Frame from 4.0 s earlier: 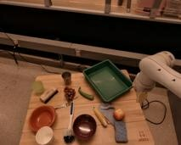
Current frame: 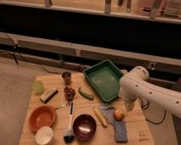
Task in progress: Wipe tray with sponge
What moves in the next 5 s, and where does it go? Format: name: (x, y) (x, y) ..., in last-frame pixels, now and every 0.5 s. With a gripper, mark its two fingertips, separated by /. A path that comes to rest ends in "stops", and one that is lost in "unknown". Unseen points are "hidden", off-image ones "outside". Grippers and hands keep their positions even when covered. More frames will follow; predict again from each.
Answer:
robot's right gripper: (129, 111)/(121, 96) (129, 112)/(120, 97) (132, 119)/(120, 100) (137, 128)/(120, 109) (134, 131)/(116, 114) (135, 131)/(116, 115) (134, 133)/(114, 119) (131, 134)/(112, 120) (130, 135)/(110, 123) (129, 134)/(110, 122) (132, 133)/(114, 120)

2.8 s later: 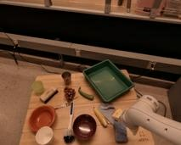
robot's right gripper: (134, 133)/(115, 118) (132, 133)/(113, 119) (130, 134)/(110, 122) (129, 135)/(110, 123) (131, 133)/(112, 120) (133, 134)/(115, 120) (134, 136)/(115, 121) (132, 135)/(115, 123) (126, 132)/(119, 127) (129, 132)/(118, 123) (128, 129)/(121, 123)

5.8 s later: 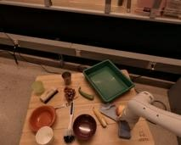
blue-gray sponge: (124, 129) (124, 129) (124, 129) (121, 124) (117, 119) (114, 115) (113, 112) (113, 109) (112, 106) (111, 103) (111, 100)
robot's right gripper: (127, 125)/(123, 122) (128, 126)/(122, 122) (127, 125)/(123, 122) (122, 123)/(121, 123) (117, 119)/(116, 119) (114, 108)/(113, 108) (114, 106)/(112, 106) (114, 104)/(113, 103) (113, 101)/(112, 100) (114, 99)/(111, 98) (112, 96)/(110, 96)

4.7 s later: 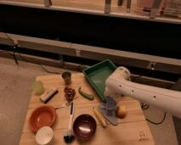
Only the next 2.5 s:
blue-gray sponge: (111, 102) (111, 99) (111, 98) (108, 93) (106, 87) (108, 83)
robot's right gripper: (113, 99)/(108, 96) (112, 95)/(111, 95) (112, 94)/(111, 94) (108, 89)/(107, 89) (106, 83)/(105, 82) (108, 80)/(107, 80)

